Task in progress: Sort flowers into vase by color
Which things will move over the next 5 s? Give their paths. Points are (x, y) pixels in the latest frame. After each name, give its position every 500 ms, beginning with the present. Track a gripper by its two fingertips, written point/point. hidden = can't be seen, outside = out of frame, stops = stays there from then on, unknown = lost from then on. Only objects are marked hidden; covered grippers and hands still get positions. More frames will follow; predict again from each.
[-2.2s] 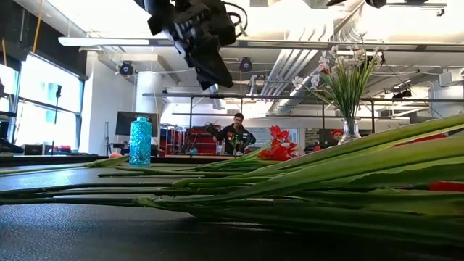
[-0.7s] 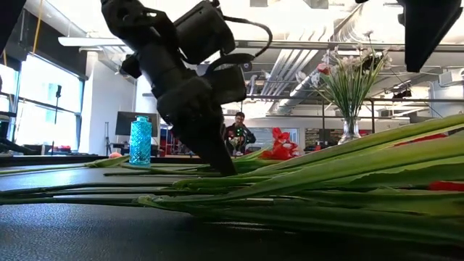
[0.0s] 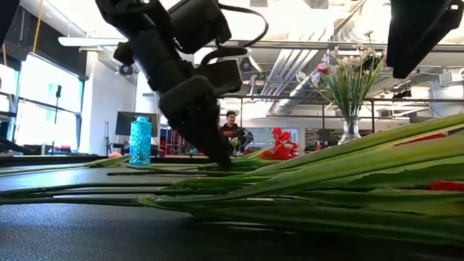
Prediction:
dark red flower with long stem: (233, 166) (239, 162) (245, 157) (250, 137) (249, 56) (249, 7) (250, 6) (255, 6) stops
left gripper: (229, 169)/(226, 167) (222, 165)/(219, 163) (214, 160)/(212, 159) (213, 140)/(211, 139) (236, 58)/(234, 56) (251, 8)/(249, 5) (253, 7)/(251, 4) (254, 10)/(252, 7) (256, 13)/(254, 11) (254, 10)/(252, 7) (249, 18)/(247, 15)
right gripper: (398, 78)/(403, 75) (372, 68)/(377, 64) (347, 58)/(351, 53) (326, 50)/(331, 45) outside outside (294, 16)/(283, 1) (270, 36)/(267, 13) (271, 42)/(265, 22) (271, 36)/(262, 12) (269, 21)/(254, 4)

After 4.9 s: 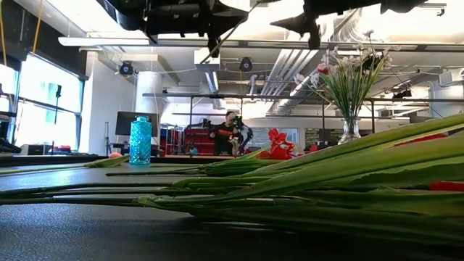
dark red flower with long stem: (257, 6) (258, 12) (291, 17) (326, 22) (334, 29) (334, 33) (334, 32) (338, 33) (343, 48) (348, 71) (350, 86)
clear glass vase with white flowers: (348, 94) (348, 94) (348, 94) (348, 94) (348, 94) (348, 94) (348, 94) (348, 94) (351, 95) (356, 95) (359, 96)
left gripper: (249, 16)/(247, 13) (249, 26)/(249, 22) (244, 48)/(245, 41) (239, 68)/(241, 59) (242, 70)/(244, 62) (243, 74)/(245, 67) stops
right gripper: (270, 23)/(254, 2) (264, 14)/(258, 11) (280, 25)/(279, 24) (304, 38)/(306, 35) (328, 40)/(331, 39) (327, 46)/(331, 44) (326, 45)/(330, 44) (330, 46)/(334, 44) (336, 58)/(339, 56) (342, 77)/(345, 76) (344, 90)/(348, 88)

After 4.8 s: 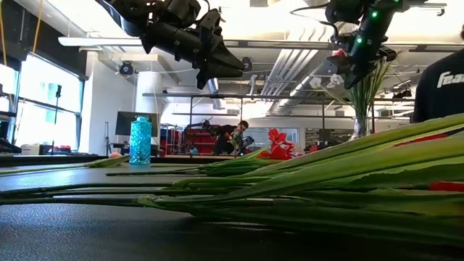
pink tulip: hidden hidden hidden hidden hidden hidden (218, 161) (227, 117) (225, 69) (200, 52) (166, 52)
left gripper: (243, 75)/(245, 68) (241, 76)/(244, 69) (235, 87)/(239, 80) (222, 130)/(228, 126) (227, 157)/(232, 153) (218, 163)/(224, 161) (211, 163)/(214, 162) (218, 122)/(220, 121) (218, 75)/(220, 72) (197, 57)/(198, 55) (166, 58)/(166, 56)
right gripper: (345, 88)/(349, 87) (341, 92)/(347, 90) (336, 70)/(354, 68) (323, 21)/(313, 9) (321, 2)/(307, 2) (298, 11)/(296, 0) (299, 12)/(294, 0) (300, 26)/(291, 10) (298, 29)/(286, 13) (295, 26)/(283, 10) (294, 25)/(282, 9)

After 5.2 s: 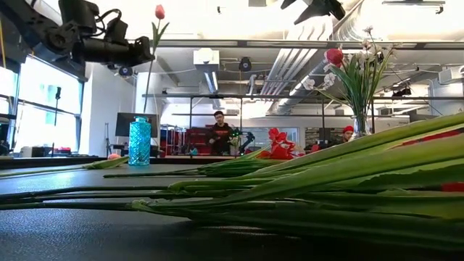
pink tulip: (153, 52) (149, 71) (145, 100) stops
bunch of small red flowers: (239, 159) (239, 159) (239, 159) (239, 159) (239, 159) (240, 160) (243, 160) (246, 160) (248, 161) (249, 162) (254, 134)
left gripper: (154, 58)/(154, 56) (149, 73)/(149, 71) (151, 86)/(145, 83) (158, 77)/(153, 73) (174, 85)/(172, 77) (191, 95)/(190, 85) (213, 114)/(208, 108) (234, 132)/(227, 131) (244, 153)/(236, 153) (240, 168)/(235, 166) (248, 142)/(245, 140)
right gripper: (294, 24)/(281, 9) (291, 22)/(279, 7) (286, 32)/(273, 12) (286, 45)/(269, 27) (306, 48)/(288, 31) (325, 50)/(306, 33) (343, 45)/(327, 27) (360, 39)/(347, 21) (375, 33)/(364, 12) (377, 27)/(368, 5) (369, 28)/(360, 10)

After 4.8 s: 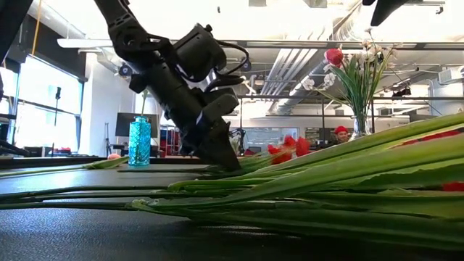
bunch of small red flowers: (249, 162) (261, 92) (221, 42) (187, 17) (166, 29) (157, 45) (158, 57) (167, 36) (184, 13) (188, 10) (197, 16)
left gripper: (240, 170)/(237, 168) (259, 100)/(257, 97) (220, 46)/(219, 43) (186, 24)/(183, 21) (163, 35)/(161, 32) (156, 51)/(154, 49) (159, 63)/(157, 61) (167, 44)/(166, 41) (185, 14)/(183, 12) (188, 8)/(186, 6) (206, 21)/(195, 21)
right gripper: (373, 26)/(364, 5) (365, 32)/(355, 17) (332, 59)/(319, 41) (302, 81)/(286, 62) (287, 85)/(273, 68) (280, 86)/(266, 70) (280, 86)/(265, 70) (252, 51)/(240, 29) (229, 12)/(232, 0) (199, 10)/(203, 0) (198, 10)/(199, 2)

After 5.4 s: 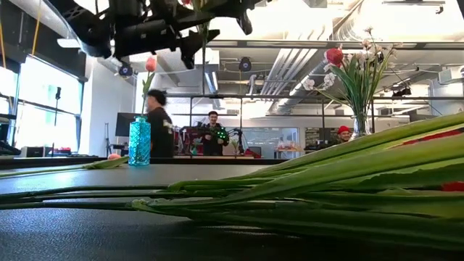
bunch of small red flowers: (203, 20) (204, 24) (190, 38) (169, 46) (148, 55) (146, 68) (149, 81) (148, 84) (143, 77) (138, 89) (137, 93)
left gripper: (220, 31)/(202, 33) (215, 30)/(205, 30) (197, 44)/(194, 42) (176, 52)/(173, 50) (154, 60)/(151, 58) (152, 73)/(149, 71) (154, 88)/(151, 86) (153, 74)/(142, 73) (145, 57)/(137, 57) (138, 64)/(125, 67) (140, 36)/(131, 44)
right gripper: (197, 10)/(196, 4) (205, 18)/(202, 9) (237, 25)/(230, 15) (242, 29)/(234, 20) (248, 33)/(239, 25) (248, 34)/(240, 26) (248, 34)/(239, 25) (250, 36)/(241, 27) (248, 35)/(240, 26) (247, 33)/(238, 23) (251, 36)/(242, 26)

